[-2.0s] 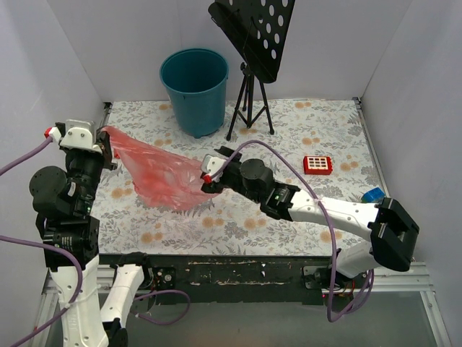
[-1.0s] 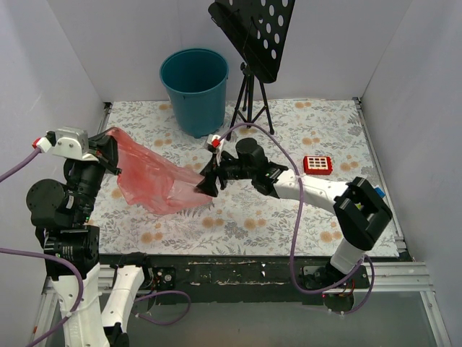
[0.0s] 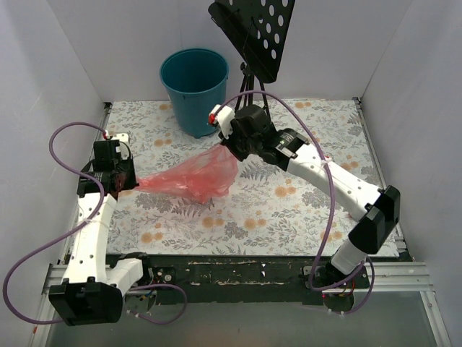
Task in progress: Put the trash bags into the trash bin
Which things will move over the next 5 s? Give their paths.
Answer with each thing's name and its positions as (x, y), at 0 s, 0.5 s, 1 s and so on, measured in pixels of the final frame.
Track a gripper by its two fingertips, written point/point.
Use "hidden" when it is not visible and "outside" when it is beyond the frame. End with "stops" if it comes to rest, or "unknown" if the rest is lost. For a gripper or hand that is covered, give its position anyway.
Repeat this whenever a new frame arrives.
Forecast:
red plastic trash bag: (198, 176) (155, 117) (172, 108) (201, 194) (189, 206) (171, 204) (161, 210) (159, 211) (157, 212) (136, 206) (126, 158)
teal trash bin: (194, 92) (194, 92) (194, 92) (194, 92) (194, 92) (194, 92) (194, 92) (194, 93) (185, 103) (201, 125) (220, 161)
robot's left gripper: (131, 181)/(132, 181) (118, 101)/(120, 100) (120, 103)/(122, 104) (180, 183)/(181, 185) (145, 173)/(147, 173) (137, 178)/(138, 178) (141, 193)/(143, 193) (142, 194)/(144, 195) (142, 195)/(143, 196) (104, 174)/(107, 174) (97, 75)/(100, 76)
robot's right gripper: (229, 147)/(229, 147) (190, 100)/(190, 100) (200, 78)/(200, 78) (233, 192)/(233, 192) (219, 183)/(220, 164) (190, 127)/(195, 111) (187, 98)/(192, 82) (198, 102)/(200, 95) (187, 133)/(187, 133) (200, 148)/(200, 148) (222, 197)/(222, 197)

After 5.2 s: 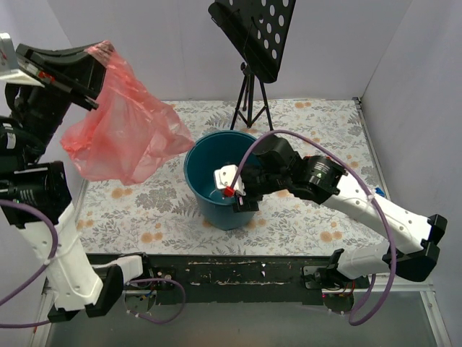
red plastic trash bag: (125, 129) (171, 111) (176, 104) (192, 111) (225, 151) (222, 152) (222, 149) (226, 164) (223, 165) stops
robot's left gripper: (109, 41)/(111, 42) (120, 12)/(121, 13) (127, 23)/(129, 24) (132, 42)/(134, 43) (171, 117)/(172, 118) (161, 88)/(162, 88) (172, 117)/(173, 117) (173, 123)/(174, 123) (172, 121)/(173, 122) stops
robot's right gripper: (229, 206)/(225, 182) (221, 102)/(243, 69) (185, 111)/(201, 86) (238, 111)/(238, 111) (259, 142)/(259, 142) (251, 117)/(251, 117) (258, 156)/(264, 142) (214, 129)/(220, 112) (175, 141)/(180, 128) (170, 132)/(175, 118) (163, 137)/(171, 118)

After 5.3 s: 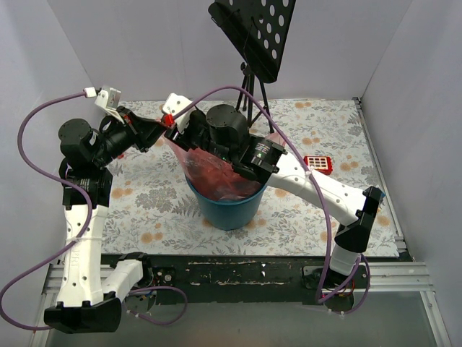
red plastic trash bag: (222, 164) (221, 163) (220, 162) (219, 155) (224, 151) (229, 148) (233, 151) (235, 154) stops
robot's left gripper: (168, 122)/(169, 123) (168, 123)/(169, 123) (167, 123)/(168, 123) (165, 126)/(166, 126) (166, 123)/(167, 123) (168, 120)/(169, 120) (181, 151)/(182, 151) (180, 161)/(180, 160) (175, 172)/(175, 167) (161, 156)/(166, 152) (218, 130)/(223, 143)
robot's right gripper: (168, 129)/(176, 114) (176, 123)/(182, 114) (175, 127)/(181, 116) (221, 124)/(228, 116) (269, 132)/(276, 125) (261, 140)/(269, 132) (268, 146)/(273, 144) (267, 155)/(272, 154) (271, 158)/(281, 155) (283, 136)/(300, 126) (277, 139)/(290, 130)

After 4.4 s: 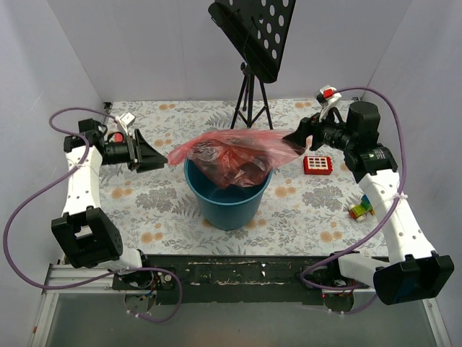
red plastic trash bag: (235, 155) (235, 155) (235, 155) (235, 156) (232, 162) (229, 171) (229, 174) (225, 166) (223, 169) (220, 168) (219, 155)
teal trash bin: (228, 179) (228, 179) (228, 179) (228, 179) (228, 179) (228, 179) (228, 179) (225, 175) (221, 173) stops
robot's left gripper: (165, 165)/(168, 160) (210, 131)/(215, 144) (236, 131)/(238, 134) (226, 145)/(227, 147) (213, 194)/(214, 195) (198, 219)/(198, 221) (192, 216)/(193, 217) (187, 187)/(188, 190) (163, 181)/(181, 204) (180, 144)/(192, 153) (175, 119)/(177, 120)
robot's right gripper: (282, 138)/(298, 127) (277, 139)/(290, 130) (275, 143)/(288, 135) (274, 144)/(285, 139) (274, 157)/(281, 151) (271, 163)/(279, 151) (272, 170)/(281, 155) (263, 155)/(271, 145) (260, 149)/(267, 140) (259, 149)/(266, 140) (260, 144)/(266, 137)

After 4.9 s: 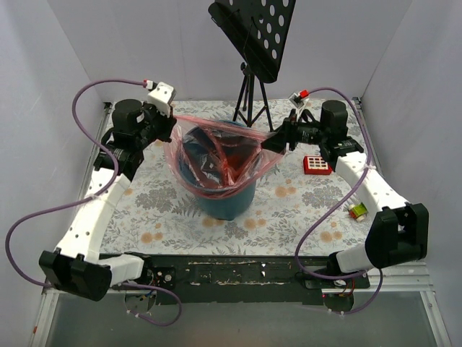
red plastic trash bag: (218, 155) (222, 151) (226, 154) (226, 158) (228, 165) stops
teal trash bin: (220, 170) (219, 167) (222, 168) (224, 170) (226, 176) stops
robot's left gripper: (175, 119)/(176, 120) (184, 131)/(187, 131) (197, 131)/(202, 130) (201, 150)/(206, 146) (172, 149)/(183, 146) (166, 174)/(171, 167) (185, 176)/(187, 170) (191, 180)/(191, 180) (191, 182)/(191, 181) (188, 174)/(188, 173) (188, 176)/(189, 176)
robot's right gripper: (260, 144)/(265, 137) (258, 142)/(261, 138) (261, 135)/(264, 134) (260, 145)/(264, 147) (273, 141)/(283, 140) (263, 137)/(270, 125) (216, 157)/(216, 149) (232, 192)/(230, 183) (225, 199)/(222, 178) (225, 168)/(227, 140) (265, 133)/(276, 122)

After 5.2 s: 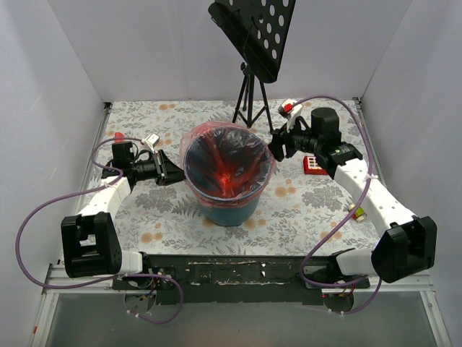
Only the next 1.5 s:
robot's left gripper: (189, 177)/(190, 175) (157, 147)/(160, 145) (199, 114)/(199, 114) (205, 97)/(206, 97)
robot's right gripper: (263, 148)/(272, 139) (263, 154)/(274, 144) (268, 155)/(282, 144) (275, 154)/(290, 143)

